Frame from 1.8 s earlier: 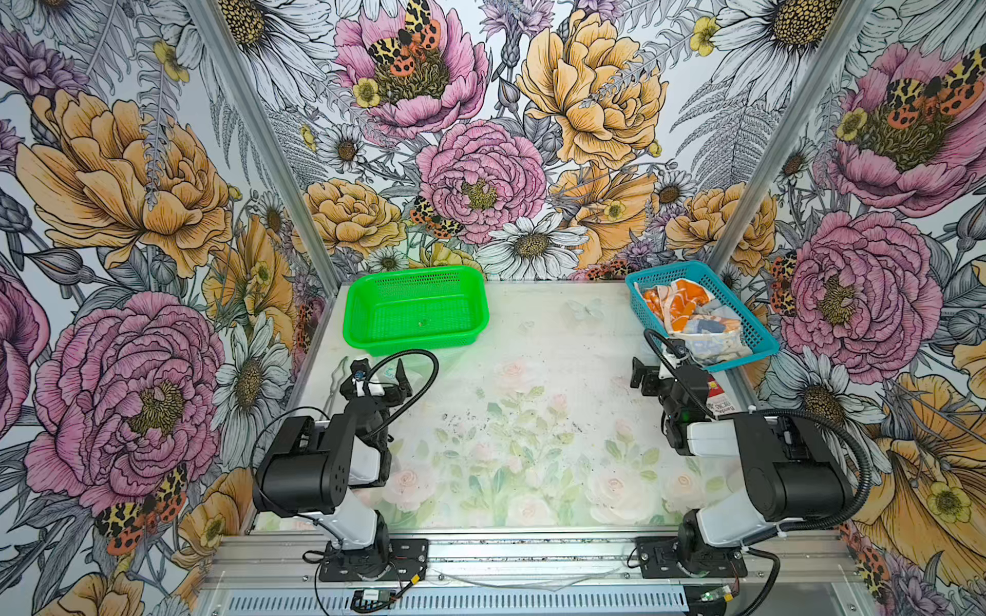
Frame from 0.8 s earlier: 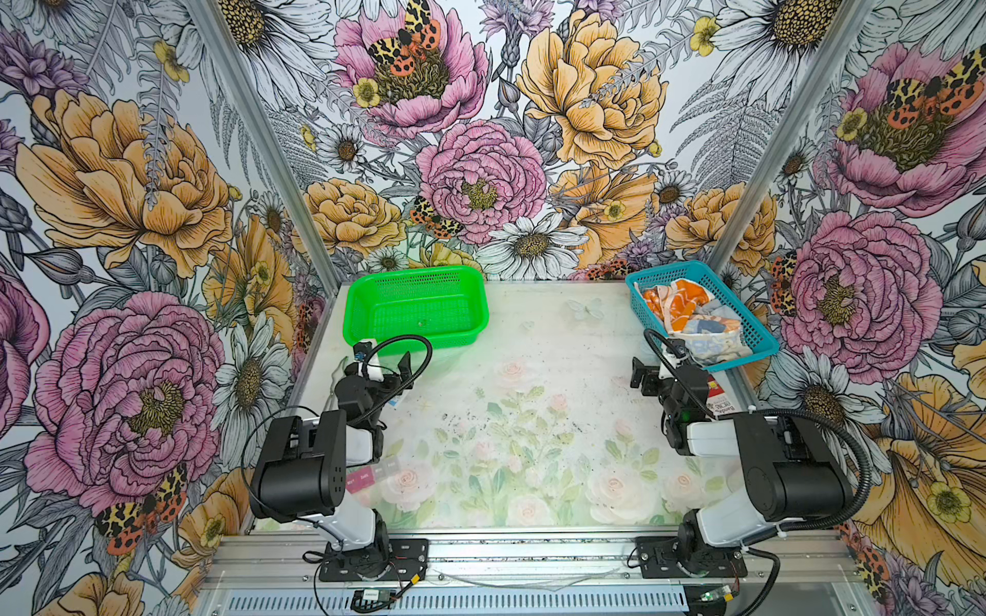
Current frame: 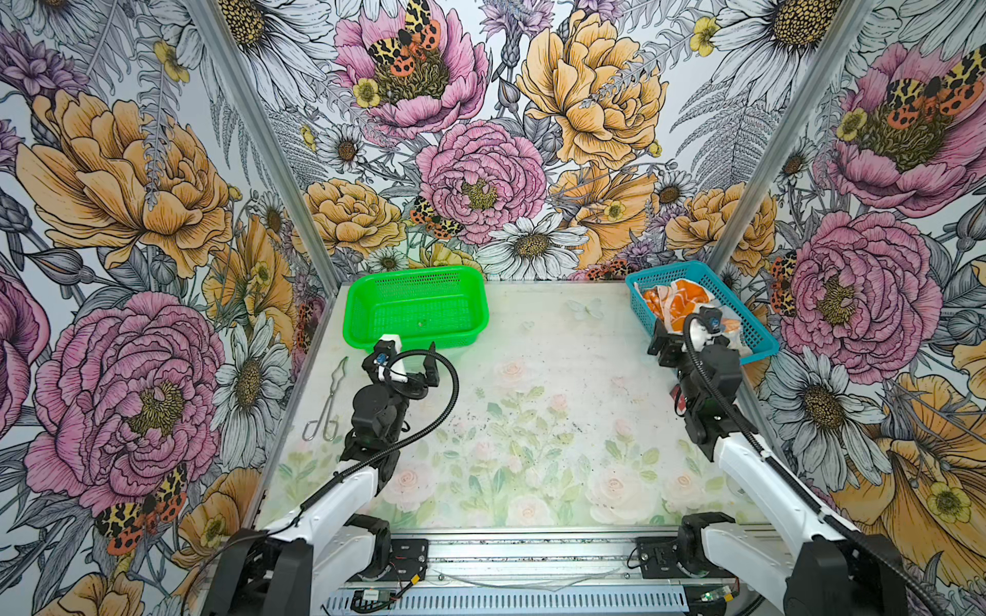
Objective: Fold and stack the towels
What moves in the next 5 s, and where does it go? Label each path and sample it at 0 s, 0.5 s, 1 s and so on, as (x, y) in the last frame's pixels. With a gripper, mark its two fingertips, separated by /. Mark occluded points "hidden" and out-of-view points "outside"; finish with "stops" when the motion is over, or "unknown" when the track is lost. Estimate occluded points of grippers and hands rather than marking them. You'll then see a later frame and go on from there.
orange and white patterned towel: (679, 305) (679, 305) (679, 305) (678, 305) (676, 305) (673, 304) (655, 301) (623, 335) (607, 387) (594, 418) (587, 430)
left gripper: (385, 345)/(433, 343) (513, 379)/(542, 382) (563, 395)/(585, 400) (561, 397)/(585, 402) (561, 397)/(584, 401) (558, 394)/(581, 399) (529, 388)/(555, 392) (501, 399)/(526, 404) (509, 412)/(529, 417) (512, 383)/(521, 398) (545, 367)/(547, 388)
right gripper: (658, 322)/(693, 317) (686, 323)/(705, 312) (687, 316)/(700, 301) (672, 315)/(685, 298) (668, 317)/(677, 305) (664, 305)/(670, 298) (642, 271)/(647, 266) (612, 326)/(615, 321) (581, 439)/(581, 433) (566, 447)/(564, 433) (594, 429)/(594, 407)

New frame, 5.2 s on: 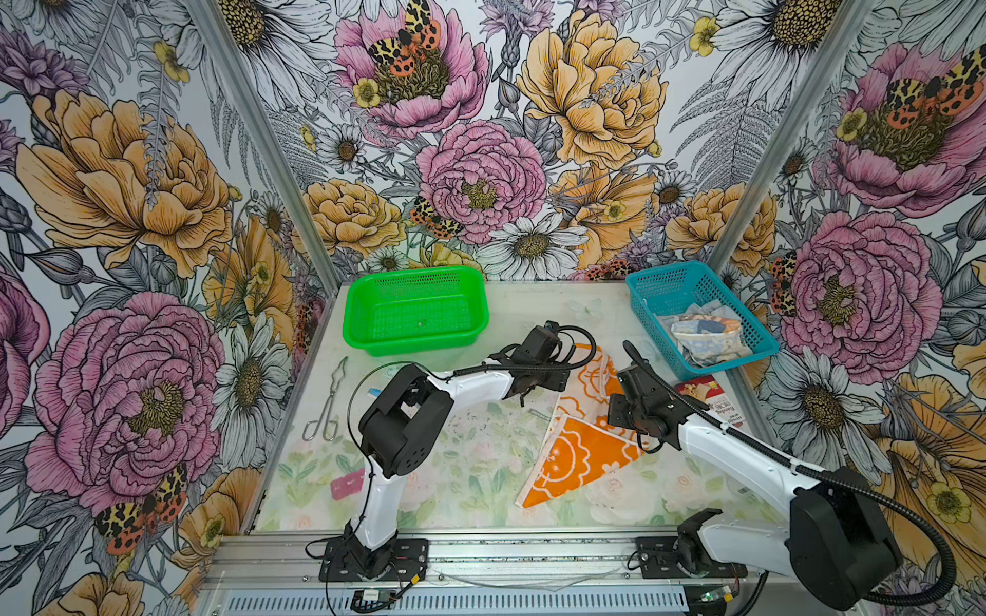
orange and white patterned towel: (587, 430) (587, 430) (587, 430) (587, 430) (587, 430) (587, 430) (587, 430) (587, 430) (568, 389) (566, 390) (567, 409)
left gripper: (562, 365)/(564, 387) (563, 357)/(562, 378) (564, 354)/(562, 376) (565, 354)/(563, 375) (575, 352)/(570, 373) (584, 351)/(579, 367) (589, 351)/(585, 361) (587, 353)/(585, 357) (545, 323)/(546, 327) (520, 337)/(524, 341) (517, 353)/(521, 357)
right gripper: (609, 423)/(610, 399) (594, 409)/(596, 386) (592, 403)/(594, 380) (595, 403)/(596, 380) (595, 403)/(596, 380) (601, 399)/(603, 377) (608, 393)/(609, 375) (610, 384)/(610, 377) (627, 354)/(626, 349) (650, 345)/(649, 340) (650, 344)/(650, 339)

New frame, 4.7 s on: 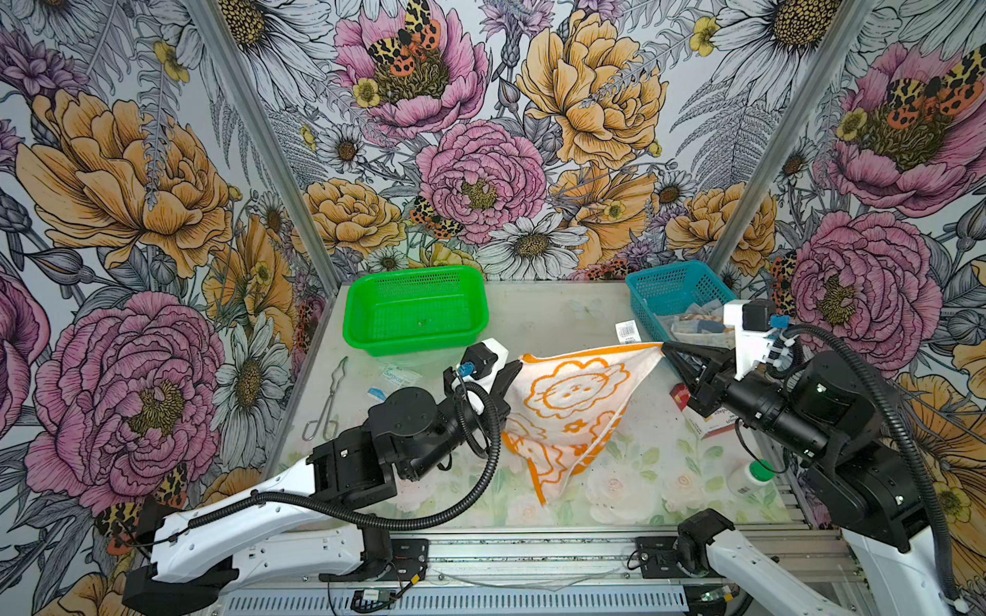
orange and white patterned towel: (572, 410) (562, 408) (553, 406) (547, 401) stops
left gripper: (518, 362)/(522, 365) (517, 345)/(520, 349) (516, 328)/(519, 333) (519, 311)/(520, 317) (524, 300)/(523, 310) (512, 339)/(509, 359) (492, 416)/(489, 439) (491, 452)/(486, 474) (493, 469)/(488, 488) (494, 473)/(491, 484) (493, 472)/(492, 478)
right gripper: (662, 350)/(662, 345) (640, 339)/(640, 334) (618, 329)/(618, 323) (597, 318)/(597, 312) (589, 314)/(589, 301) (597, 359)/(594, 339) (601, 437)/(596, 419) (598, 476)/(593, 457) (594, 491)/(590, 474) stops

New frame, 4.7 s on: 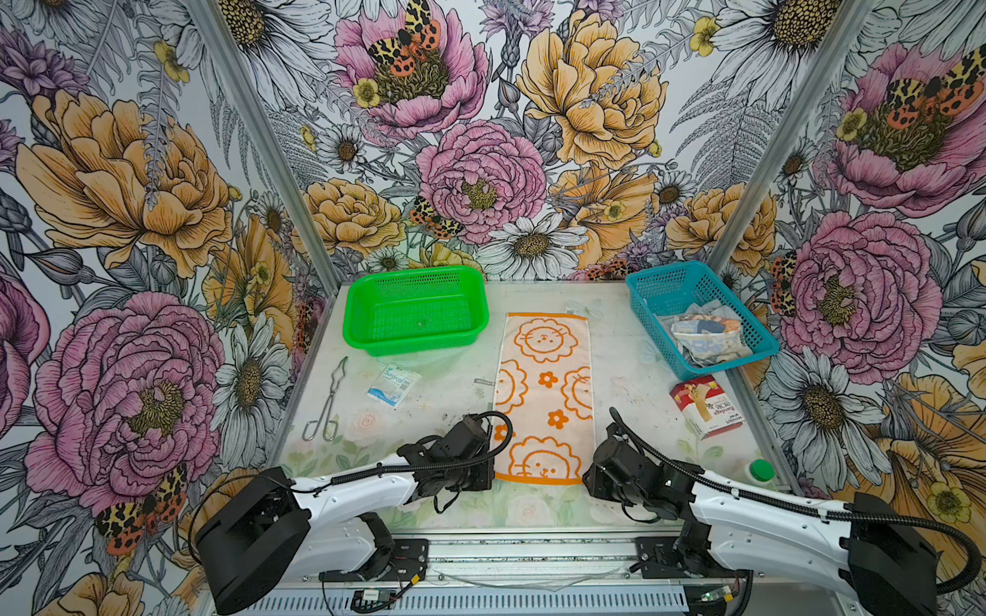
orange and white patterned towel: (544, 399) (545, 405) (546, 412) (547, 406) (546, 394) (545, 387) (545, 383) (545, 380) stops
left gripper: (493, 474)/(491, 480) (494, 470)/(492, 476) (494, 465)/(493, 471) (501, 421)/(499, 427) (506, 375)/(505, 381) (508, 353)/(506, 360) (509, 343)/(507, 350) (512, 338)/(510, 344) (515, 323)/(513, 337) (512, 334)/(511, 353) (510, 385)/(507, 405)
right gripper: (587, 485)/(585, 479) (592, 487)/(591, 481) (597, 489)/(597, 483) (600, 446)/(600, 440) (594, 393)/(594, 387) (588, 367)/(588, 360) (586, 357)/(586, 351) (588, 353)/(588, 346) (585, 341)/(590, 326) (589, 355)/(593, 335) (581, 407)/(585, 387)

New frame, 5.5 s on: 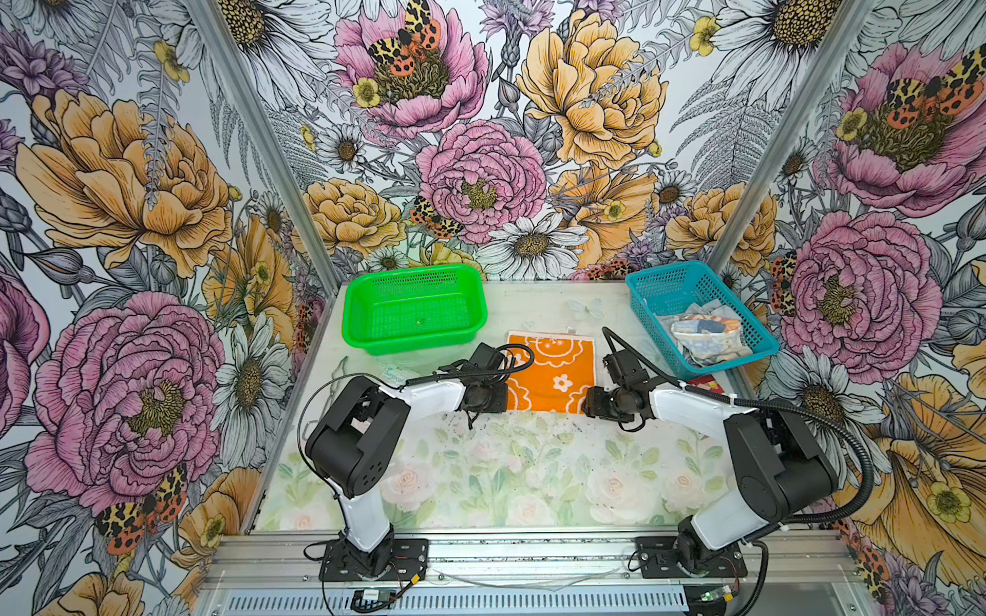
orange and white patterned towel: (550, 374) (550, 374) (550, 388) (548, 408) (544, 418) (542, 408) (542, 404) stops
left gripper: (507, 394)/(504, 413) (504, 403)/(502, 410) (503, 420)/(501, 427) (500, 441)/(498, 447) (495, 440)/(494, 446) (496, 407)/(495, 413) (499, 387)/(497, 394) (499, 374)/(497, 386) (499, 360)/(496, 377) (510, 385)/(507, 403) (505, 377)/(502, 394)
right gripper: (582, 411)/(587, 393) (591, 414)/(591, 407) (596, 431)/(596, 425) (601, 451)/(601, 444) (599, 449)/(599, 443) (594, 417)/(594, 411) (593, 396)/(593, 388) (588, 388)/(589, 374) (582, 380)/(585, 360) (561, 403)/(565, 383) (559, 396)/(562, 377)

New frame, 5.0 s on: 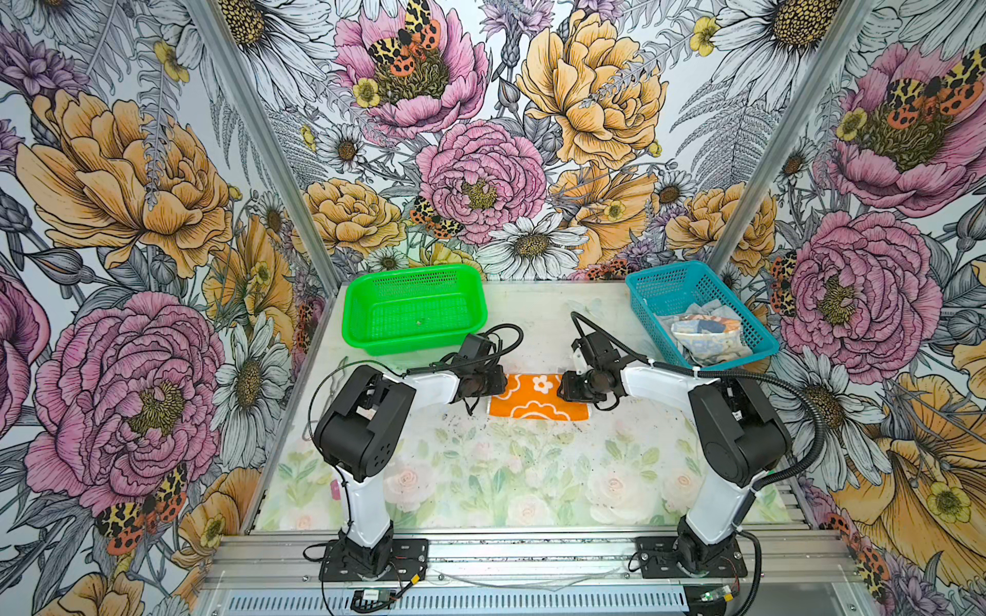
orange and white patterned towel: (539, 397) (539, 397) (539, 397) (539, 397) (539, 397) (539, 397) (536, 393) (523, 368) (510, 326) (489, 298) (461, 291)
left gripper: (505, 377)/(502, 394) (505, 357)/(499, 374) (498, 367)/(498, 385) (492, 376)/(497, 395) (490, 380)/(498, 396) (493, 379)/(501, 392) (499, 380)/(502, 387) (499, 341)/(499, 348) (497, 304)/(500, 310) (472, 283)/(476, 288) (427, 284)/(430, 288)
right gripper: (559, 396)/(562, 377) (561, 383)/(564, 365) (565, 390)/(567, 370) (570, 396)/(570, 375) (570, 400)/(572, 379) (569, 400)/(572, 380) (567, 398)/(569, 378) (562, 394)/(561, 372) (571, 413)/(561, 391) (575, 426)/(559, 403) (573, 429)/(556, 407)

